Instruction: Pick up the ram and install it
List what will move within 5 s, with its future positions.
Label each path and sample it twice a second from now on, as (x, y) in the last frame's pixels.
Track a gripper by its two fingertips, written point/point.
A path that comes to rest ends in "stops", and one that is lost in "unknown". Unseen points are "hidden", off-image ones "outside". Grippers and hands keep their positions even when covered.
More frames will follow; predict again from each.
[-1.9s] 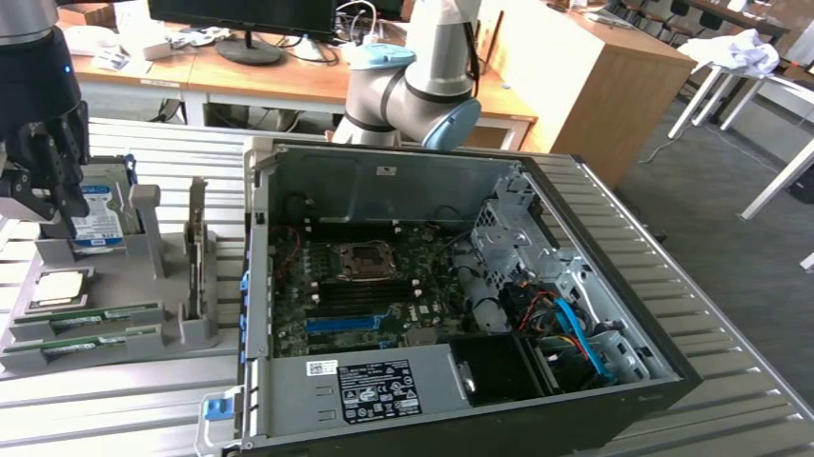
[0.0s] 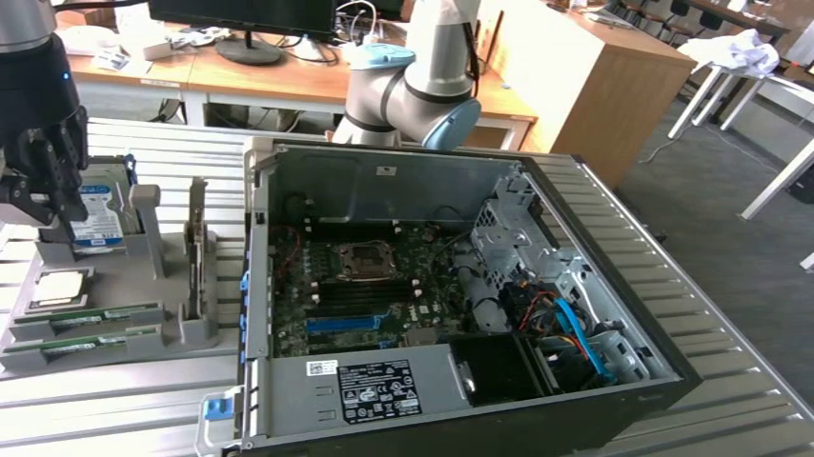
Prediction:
gripper: (75, 222)/(64, 242) (74, 225)/(62, 244) (73, 225)/(61, 245) (72, 226)/(60, 245) (70, 226)/(58, 246) (66, 226)/(53, 246) (59, 227)/(46, 247) stops

